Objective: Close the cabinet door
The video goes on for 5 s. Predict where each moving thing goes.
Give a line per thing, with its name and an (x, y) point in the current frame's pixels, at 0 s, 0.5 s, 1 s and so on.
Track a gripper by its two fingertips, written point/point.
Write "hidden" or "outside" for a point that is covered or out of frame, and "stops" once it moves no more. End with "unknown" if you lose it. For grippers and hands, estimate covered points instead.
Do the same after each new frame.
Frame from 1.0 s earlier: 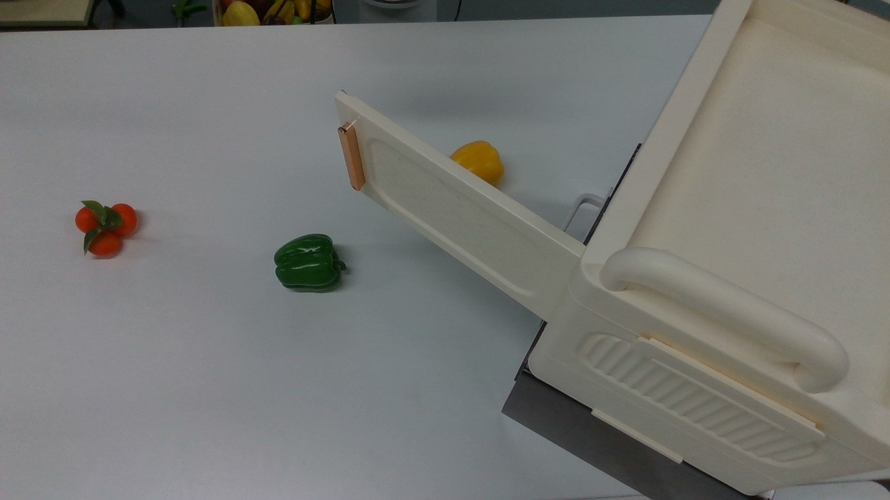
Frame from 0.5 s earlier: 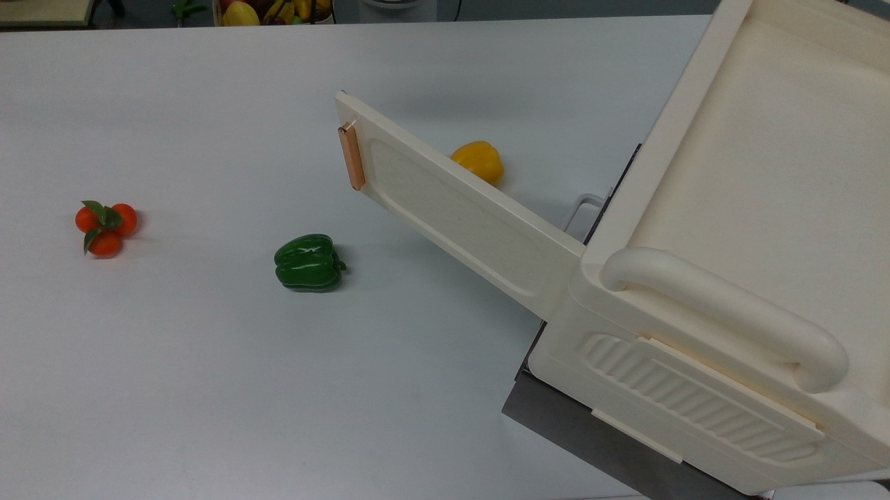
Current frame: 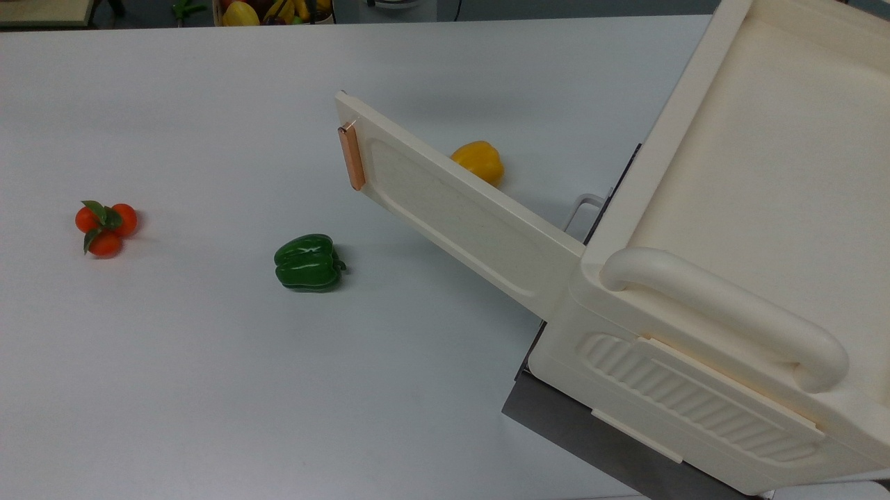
cream cabinet door with copper handle: (458, 211) (458, 211) (458, 211) (458, 211) (459, 210) (481, 192) (518, 176) (565, 170) (609, 174) (628, 181) (631, 183)
black two-finger gripper: (314, 18)/(371, 4) (317, 35)/(341, 30) (277, 90)/(288, 87) (281, 171)/(293, 166) (337, 215)/(349, 211) (394, 193)/(405, 188) (462, 170)/(471, 163) (536, 152)/(545, 146) (601, 139)/(611, 135) (635, 142)/(645, 137) (589, 125)/(598, 122)

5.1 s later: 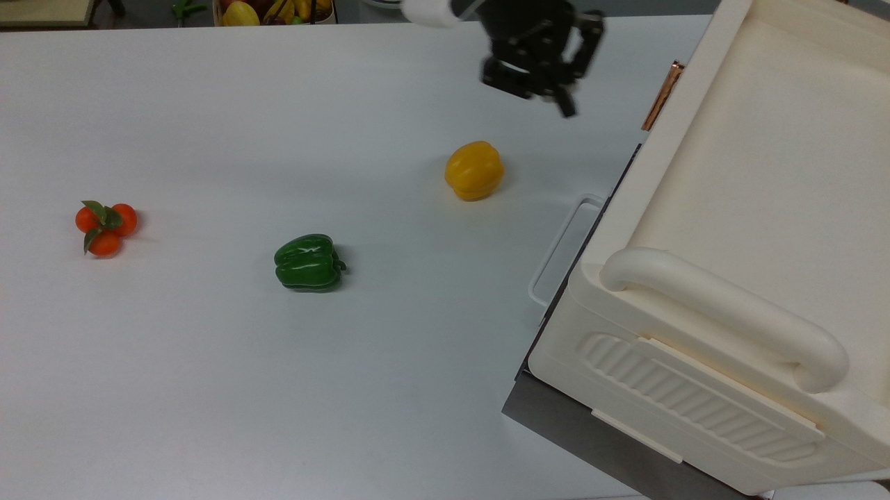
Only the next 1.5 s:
black two-finger gripper: (566, 117)/(574, 114) (431, 48)/(492, 37) (348, 11)/(433, 4) (318, 18)/(406, 10)

